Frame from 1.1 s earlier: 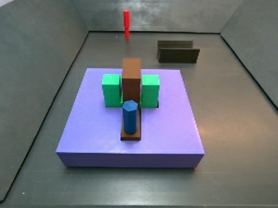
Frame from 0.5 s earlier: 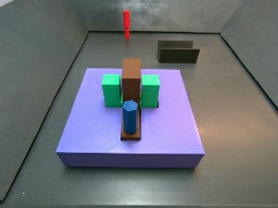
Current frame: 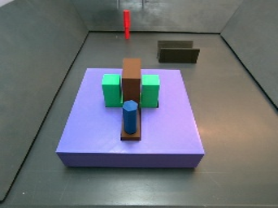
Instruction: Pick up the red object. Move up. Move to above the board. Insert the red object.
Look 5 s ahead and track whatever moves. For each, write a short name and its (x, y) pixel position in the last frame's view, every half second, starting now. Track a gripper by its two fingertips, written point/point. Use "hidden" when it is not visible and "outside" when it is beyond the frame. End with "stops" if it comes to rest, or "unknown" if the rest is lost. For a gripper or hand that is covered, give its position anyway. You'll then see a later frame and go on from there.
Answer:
gripper: (142, 8)/(119, 7) (135, 15)/(113, 13) (136, 20)/(114, 18) (131, 20)/(121, 19) (131, 20)/(121, 19) (132, 19)/(122, 18) (134, 9)/(123, 8) outside outside outside outside

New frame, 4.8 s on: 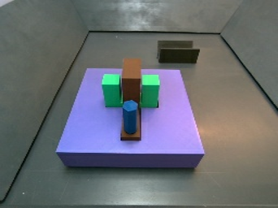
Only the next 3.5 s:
red peg: hidden hidden (132, 0) (134, 16) (131, 42) (134, 55) (134, 63) (135, 68)
gripper: outside outside outside (146, 8)/(124, 7) (140, 38)/(121, 36) (143, 50)/(125, 49) (141, 60)/(124, 58) (144, 66)/(127, 65)

